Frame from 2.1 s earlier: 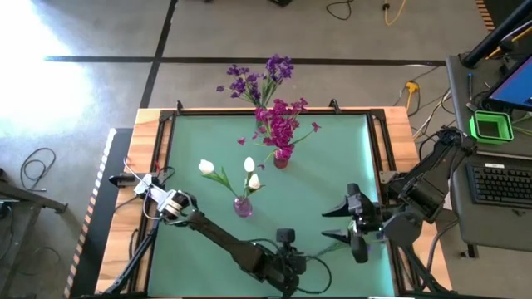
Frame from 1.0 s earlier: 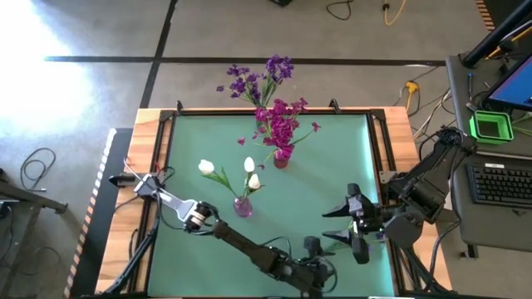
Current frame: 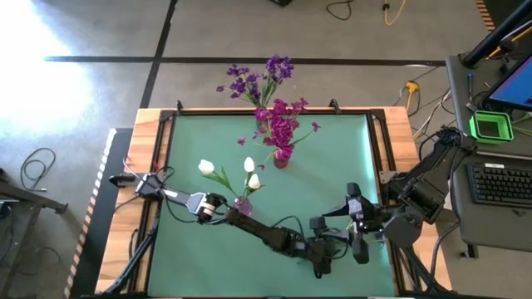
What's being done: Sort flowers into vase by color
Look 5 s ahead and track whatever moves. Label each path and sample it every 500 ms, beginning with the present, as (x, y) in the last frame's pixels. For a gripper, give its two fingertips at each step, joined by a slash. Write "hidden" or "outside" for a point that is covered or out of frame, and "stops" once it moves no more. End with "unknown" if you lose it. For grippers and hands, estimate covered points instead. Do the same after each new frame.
purple iris flower bunch: (359, 235) (365, 234) (371, 233) (373, 240) (352, 252) (330, 263) (301, 251) (276, 237) (266, 216) (271, 216) (273, 215)
robot's left gripper: (337, 235)/(339, 250) (336, 239)/(336, 240) (334, 237)/(334, 237) (334, 247)/(334, 247) (319, 250)/(319, 250) (292, 262)/(292, 262) (258, 267)/(258, 267) (233, 242)/(233, 242) (228, 226)/(228, 226) (242, 228)/(242, 228) (245, 227)/(245, 227)
robot's right gripper: (324, 233)/(323, 216) (324, 233)/(323, 216) (322, 236)/(321, 219) (321, 238)/(319, 220) (322, 238)/(319, 220) (338, 222)/(332, 203) (341, 219)/(335, 199) (325, 234)/(322, 215) (292, 229)/(292, 211) (260, 236)/(259, 216) (246, 241)/(246, 214)

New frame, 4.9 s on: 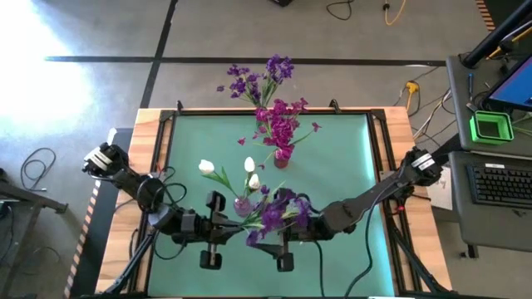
purple iris flower bunch: (273, 215) (274, 215) (277, 211) (286, 199) (308, 113) (312, 47) (292, 47) (277, 50) (274, 61) (274, 63) (273, 67)
robot's left gripper: (243, 227)/(243, 227) (246, 223)/(246, 223) (246, 216)/(246, 228) (245, 220)/(243, 238) (225, 167)/(226, 180) (216, 143)/(218, 151) (214, 115)/(215, 119) (206, 100)/(208, 104) (209, 107)/(211, 112) stops
robot's right gripper: (249, 242)/(248, 215) (243, 233)/(243, 220) (243, 228)/(243, 227) (264, 215)/(264, 214) (275, 130)/(275, 129) (288, 56)/(289, 55) (272, 56)/(272, 56) (263, 61)/(263, 60) (262, 72)/(262, 71) (261, 74)/(261, 74) (261, 79)/(261, 78)

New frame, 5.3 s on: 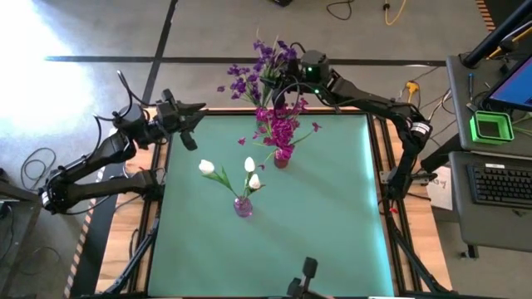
purple iris flower bunch: (273, 69) (273, 69) (273, 69) (272, 70) (270, 73) (269, 75) (266, 83) stops
robot's left gripper: (206, 105)/(209, 109) (206, 105)/(209, 109) (206, 105)/(209, 109) (206, 105)/(209, 109) (206, 105)/(209, 109) (206, 105)/(209, 109) (206, 105)/(209, 109) (207, 105)/(210, 109) (209, 105)/(211, 109) (211, 117)/(213, 122) (205, 149)/(204, 155)
robot's right gripper: (261, 80)/(261, 79) (262, 80)/(262, 80) (262, 80)/(262, 80) (262, 81)/(262, 80) (261, 84)/(261, 83) (259, 85)/(260, 83) (259, 90)/(262, 83) (263, 88)/(268, 78) (273, 81)/(278, 69) (287, 92)/(290, 77) (312, 136)/(312, 118)

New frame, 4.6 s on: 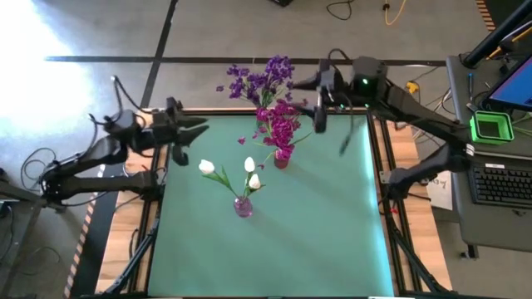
robot's left gripper: (209, 121)/(210, 126) (203, 158)/(202, 163) (187, 218)/(183, 223) (191, 226)/(187, 230) (199, 192)/(198, 193) (196, 188)/(196, 188) (204, 186)/(204, 186) stops
robot's right gripper: (288, 102)/(290, 86) (320, 144)/(319, 127) (341, 182)/(335, 168) (330, 195)/(324, 181) (326, 177)/(323, 163) (336, 176)/(331, 163) (338, 183)/(335, 170) stops

